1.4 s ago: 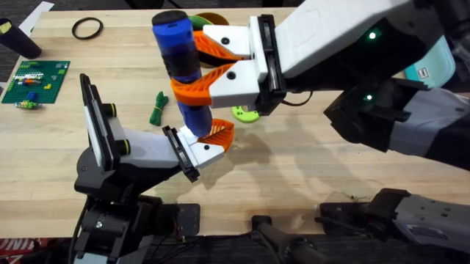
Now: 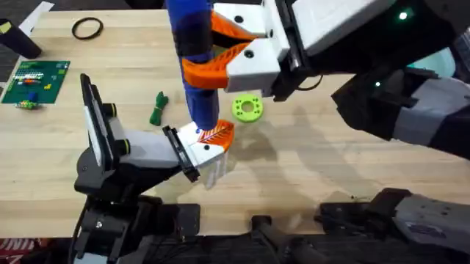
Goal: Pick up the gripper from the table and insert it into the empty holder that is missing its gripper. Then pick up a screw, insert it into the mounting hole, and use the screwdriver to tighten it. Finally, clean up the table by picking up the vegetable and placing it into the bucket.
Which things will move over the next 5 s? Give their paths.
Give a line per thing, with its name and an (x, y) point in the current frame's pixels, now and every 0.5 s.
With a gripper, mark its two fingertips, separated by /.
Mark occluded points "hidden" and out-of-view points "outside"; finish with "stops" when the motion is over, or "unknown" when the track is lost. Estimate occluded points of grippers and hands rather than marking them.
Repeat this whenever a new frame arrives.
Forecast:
blue electric screwdriver: (195, 54) (187, 60) (180, 61) (178, 57) (176, 60) (171, 62) (170, 61) (168, 62) (166, 62) stops
right gripper: (184, 67)/(189, 22) (176, 75)/(181, 32) (170, 77)/(175, 35) (167, 74)/(172, 31) (165, 77)/(170, 33) (161, 78)/(165, 36) (160, 77)/(163, 35) (158, 78)/(161, 35) (156, 78)/(159, 36) stops

